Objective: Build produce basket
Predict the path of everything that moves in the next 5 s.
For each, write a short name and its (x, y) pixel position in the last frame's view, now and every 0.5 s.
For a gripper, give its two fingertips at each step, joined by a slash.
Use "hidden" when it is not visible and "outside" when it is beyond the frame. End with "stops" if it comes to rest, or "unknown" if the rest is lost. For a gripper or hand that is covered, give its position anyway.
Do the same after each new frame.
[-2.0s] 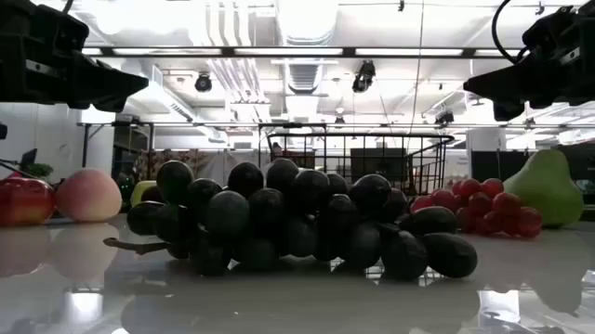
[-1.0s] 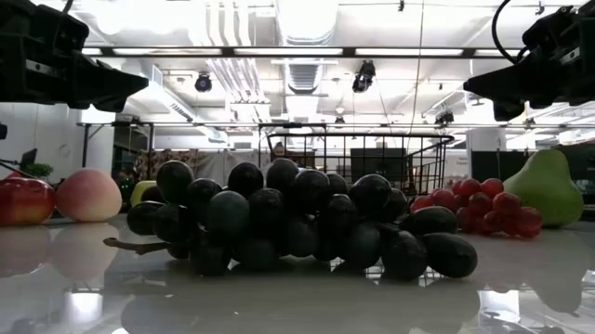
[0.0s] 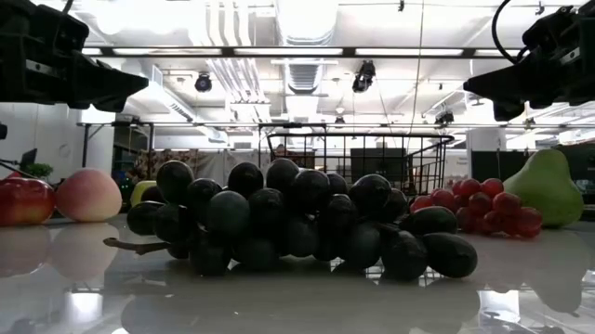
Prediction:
robot's left gripper: (146, 97)/(146, 97) (146, 97)/(146, 97) (141, 15)/(141, 15) (151, 3)/(151, 3) (202, 2)/(202, 2) (264, 56)/(264, 56) (205, 131)/(205, 130) (202, 163)/(200, 161) (206, 177)/(204, 178) (198, 184)/(196, 186) (191, 195)/(187, 198)
robot's right gripper: (468, 102)/(466, 103) (466, 93)/(464, 95) (459, 91)/(458, 92) (451, 60)/(451, 61) (456, 22)/(456, 24) (450, 27)/(449, 28) (442, 59)/(441, 59) stops

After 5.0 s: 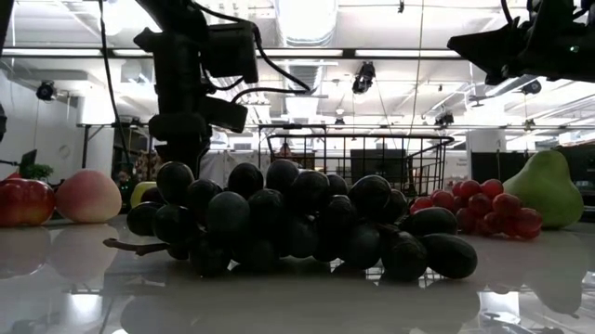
yellow oblong toy food: hidden hidden (226, 126) (316, 26) (336, 26) (335, 58) (336, 89) (339, 120) (341, 149) (337, 172) (328, 184)
robot's left gripper: (191, 195)/(187, 198) (189, 195)/(186, 198) (215, 112)/(215, 110) (307, 33)/(312, 27) (322, 25)/(327, 25) (320, 62)/(324, 60) (321, 107)/(327, 105) (315, 131)/(321, 129) (336, 147)/(343, 146) (313, 165)/(320, 167) (307, 175)/(314, 178)
robot's right gripper: (441, 60)/(441, 61) (441, 60)/(441, 61) (441, 61)/(441, 61) (441, 61)/(441, 62) (440, 63)/(440, 64) (441, 60)/(441, 62) (439, 71)/(439, 73) (438, 81)/(438, 82) (438, 90)/(438, 91) stops

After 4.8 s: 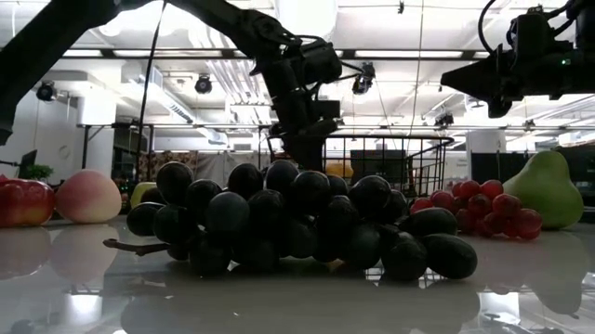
robot's left gripper: (309, 172)/(316, 174) (307, 174)/(314, 177) (308, 173)/(317, 177) (308, 173)/(316, 177) (305, 172)/(316, 177) (317, 125)/(328, 128) (339, 32)/(344, 25) (299, 13)/(301, 4) outside outside outside
robot's right gripper: (439, 94)/(439, 95) (439, 94)/(439, 95) (439, 94)/(439, 95) (439, 96)/(439, 97) (439, 97)/(439, 98) (437, 76)/(437, 78) (440, 21)/(438, 24) outside (398, 51)/(398, 55) (339, 83)/(341, 89) (289, 143)/(315, 145)

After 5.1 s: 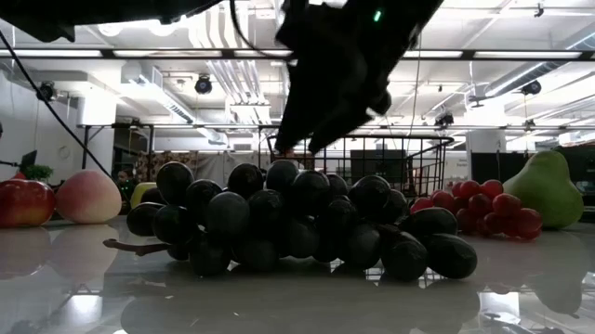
green lime: hidden hidden hidden (317, 80) (333, 90) (372, 132) (384, 161) (388, 180) (390, 188) (392, 191) (393, 195)
robot's left gripper: outside outside outside outside outside outside outside outside outside stops
robot's right gripper: (287, 161)/(316, 159) (286, 195)/(318, 185) (294, 203)/(316, 195) (309, 86)/(326, 103) (332, 75)/(346, 87) (375, 131)/(385, 133) (387, 162)/(393, 160) (389, 179)/(392, 177) (389, 188)/(391, 185) (387, 185)/(391, 181) (379, 125)/(385, 128)

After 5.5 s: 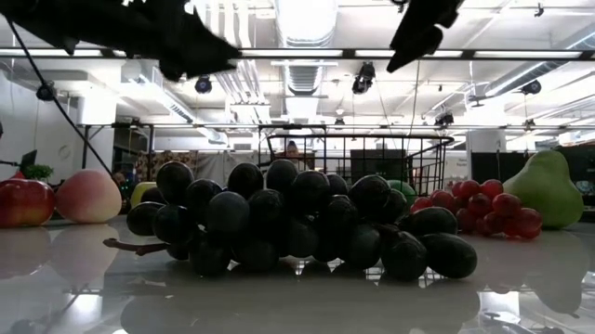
small orange carrot: hidden hidden hidden hidden hidden hidden hidden hidden (265, 83) (311, 73) (338, 108)
robot's left gripper: (236, 68)/(241, 57) (210, 112)/(215, 113) (222, 155)/(221, 160) (223, 183)/(224, 188) (221, 191)/(223, 195) (220, 196)/(221, 199) (220, 196)/(221, 197) (227, 145)/(230, 146) (261, 62)/(263, 57) (306, 69)/(309, 62) (328, 105)/(333, 99)
robot's right gripper: (393, 49)/(389, 68) (417, 57)/(404, 77) (436, 70)/(419, 92) (438, 71)/(420, 94) (442, 82)/(425, 105) (441, 84)/(425, 107) (441, 85)/(425, 107) (441, 85)/(425, 107) (441, 85)/(425, 108) (445, 79)/(427, 101) (452, 54)/(432, 83)

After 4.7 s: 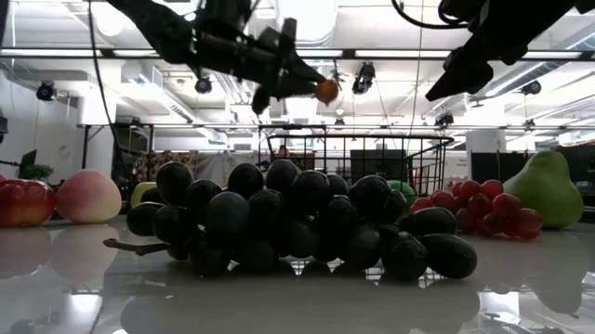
small orange carrot: (326, 90) (346, 120) (354, 154) (354, 158) hidden hidden hidden hidden hidden hidden hidden
robot's left gripper: (318, 86)/(322, 80) (335, 114)/(340, 109) (345, 146)/(351, 142) (343, 149)/(349, 145) (339, 152)/(353, 142) (353, 96)/(362, 82) (270, 99)/(278, 93) (171, 135)/(180, 139) (158, 147)/(170, 150) (147, 168)/(164, 174) (143, 177)/(161, 183)
robot's right gripper: (449, 68)/(430, 93) (454, 50)/(433, 80) (451, 40)/(430, 73) (451, 39)/(430, 72) (446, 33)/(425, 67) (445, 41)/(426, 75) (444, 44)/(425, 77) stops

